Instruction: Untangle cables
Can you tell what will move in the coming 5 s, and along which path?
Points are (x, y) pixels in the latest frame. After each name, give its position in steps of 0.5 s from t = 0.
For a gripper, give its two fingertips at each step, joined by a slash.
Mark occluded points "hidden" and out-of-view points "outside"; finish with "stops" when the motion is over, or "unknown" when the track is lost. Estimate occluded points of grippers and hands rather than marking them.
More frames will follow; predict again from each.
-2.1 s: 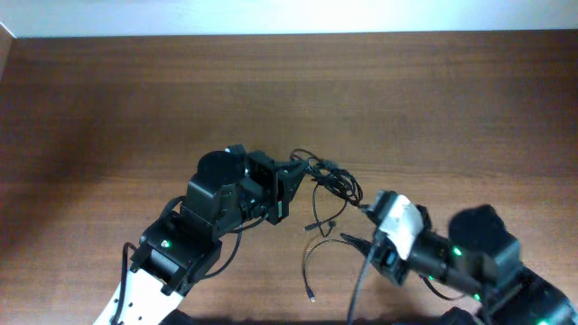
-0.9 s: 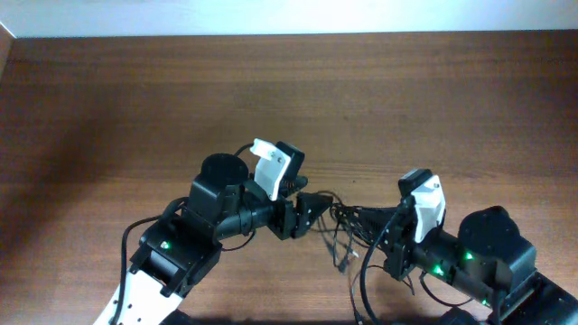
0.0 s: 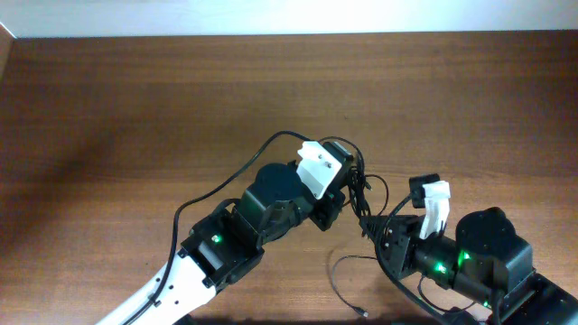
tangled black cables: (359, 209) (355, 237) (353, 235) (353, 212) (353, 189) (352, 166) (337, 177) (342, 183) (337, 184) (337, 185) (356, 190)
robot's left gripper: (351, 172)/(351, 172) (353, 187)/(359, 193) (343, 181)/(360, 200) (333, 163)/(333, 163) (315, 169)/(315, 169) (336, 187)/(336, 187) (314, 168)/(314, 168) (332, 181)/(332, 181) (320, 175)/(320, 175) (336, 195)/(336, 195) (302, 170)/(302, 170)
robot's right gripper: (362, 221)/(362, 221) (361, 210)/(361, 210) (352, 211)/(352, 211) (390, 216)/(424, 214) (343, 197)/(361, 198) (341, 176)/(342, 176) (426, 240)/(437, 232) (326, 177)/(332, 187) (339, 186)/(345, 199) (343, 183)/(343, 184) (393, 200)/(393, 200)

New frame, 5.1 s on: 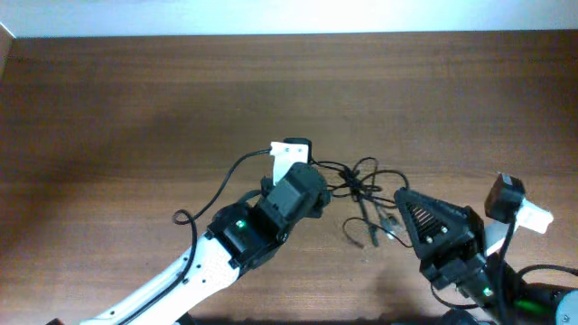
tangled black cables: (360, 191) (324, 188) (323, 200) (346, 218) (329, 181) (312, 174) (297, 177) (285, 184) (287, 193) (289, 198) (301, 209)
robot's left gripper: (305, 174)/(305, 174) (253, 158)/(253, 158) (290, 160)/(293, 161) (283, 209)/(312, 208) (312, 209)/(312, 209) (276, 175)/(276, 175) (284, 179)/(284, 179) (241, 164)/(241, 164) (255, 173)/(255, 173) (269, 186)/(269, 186) (233, 195)/(234, 194)
robot's right gripper: (400, 193)/(400, 193) (406, 200)/(406, 200) (366, 236)/(392, 224) (362, 234)/(400, 220) (366, 244)/(404, 231) (347, 225)/(361, 216) (299, 199)/(299, 199) (374, 218)/(383, 216) (318, 241)/(326, 242) (304, 159)/(312, 162) (348, 207)/(348, 207)

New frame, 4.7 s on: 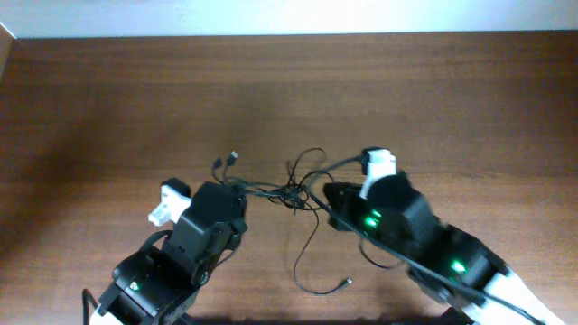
tangled black cables: (289, 199) (309, 217) (301, 230) (271, 234) (271, 237) (272, 236) (278, 227) (292, 205) (284, 203) (270, 197) (271, 183)
robot's left gripper: (243, 185)/(243, 184) (245, 216)/(259, 192) (301, 200)/(301, 200) (262, 190)/(262, 190) (265, 193)/(265, 193) (265, 194)/(265, 194) (256, 195)/(256, 195) (336, 109)/(336, 109) (191, 204)/(226, 175) (204, 235)/(221, 217) (230, 175)/(231, 175)
robot's right gripper: (326, 187)/(327, 187) (342, 192)/(342, 192) (337, 196)/(337, 196) (312, 217)/(321, 214) (271, 212)/(281, 218) (258, 205)/(258, 205) (336, 186)/(347, 189) (438, 195)/(449, 202) (448, 203)/(459, 210) (448, 205)/(460, 212) (382, 207)/(389, 206)

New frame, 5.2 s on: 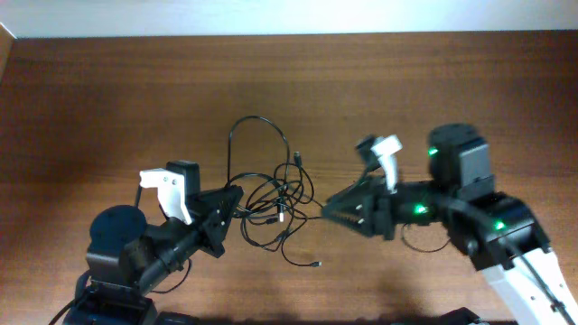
tangled black cables: (271, 194) (271, 181) (286, 188) (325, 224) (335, 198) (345, 172) (303, 192) (303, 209) (275, 205) (284, 185) (290, 175)
robot's left gripper: (237, 188)/(238, 188) (247, 181)/(248, 181) (244, 164)/(244, 164) (278, 218)/(278, 218) (281, 232)/(281, 232) (280, 215)/(280, 217) (270, 190)/(270, 190) (270, 192)/(270, 192) (269, 201)/(269, 201) (243, 157)/(243, 157) (271, 189)/(271, 189)
robot's right gripper: (329, 211)/(333, 203) (261, 202)/(272, 208) (358, 175)/(377, 176) (364, 146)/(365, 146) (302, 98)/(302, 98) (403, 51)/(409, 50) (372, 177)/(404, 174) (330, 201)/(354, 188) (421, 152)/(422, 151) (365, 201)/(373, 192) (276, 176)/(277, 176)

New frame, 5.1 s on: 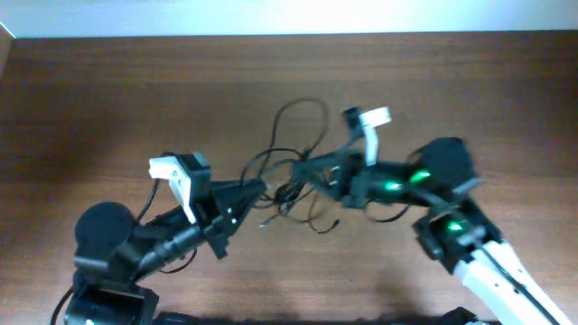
tangled black cables: (291, 173) (285, 214) (280, 255) (288, 194) (271, 183) (258, 170) (295, 175) (345, 185) (367, 191) (347, 190) (343, 182)
robot's left gripper: (265, 184)/(265, 184) (237, 166)/(238, 167) (206, 210)/(229, 197) (293, 256)/(293, 256) (246, 162)/(246, 162) (248, 155)/(248, 155) (170, 183)/(170, 183) (267, 194)/(267, 194) (106, 189)/(106, 189) (49, 196)/(49, 196) (178, 150)/(178, 150)
robot's right gripper: (289, 172)/(289, 172) (377, 186)/(377, 172) (371, 167)/(382, 164) (382, 174)/(395, 174) (337, 203)/(339, 199) (243, 187)/(251, 189) (299, 193)/(310, 172) (298, 176)/(298, 175) outside (495, 147)/(495, 147) (406, 136)/(437, 153)

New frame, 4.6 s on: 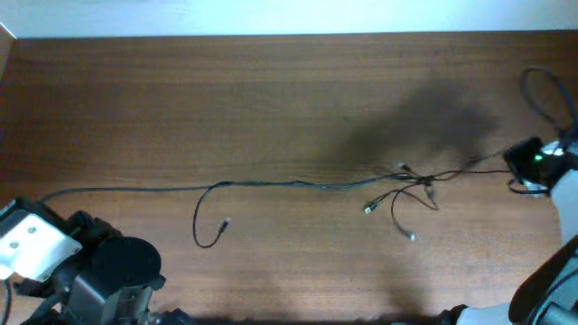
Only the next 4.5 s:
tangled black cables: (343, 190) (343, 181) (275, 181) (314, 179) (353, 177) (365, 172) (384, 149) (369, 155) (345, 169) (321, 182)
robot's left gripper: (44, 202)/(44, 202) (219, 137)/(219, 137) (163, 135)/(163, 135) (170, 150)/(170, 150) (42, 168)/(42, 168) (143, 122)/(158, 109) (213, 179)/(257, 165) (376, 157)/(391, 108) (396, 125)/(396, 125) (281, 133)/(281, 133)
robot's right gripper: (511, 159)/(511, 159) (386, 144)/(412, 151) (333, 172)/(361, 167) (374, 152)/(374, 152) (534, 164)/(534, 164) (489, 142)/(489, 142) (471, 97)/(471, 97) (472, 119)/(472, 119) (464, 125)/(464, 125) (487, 121)/(504, 129)

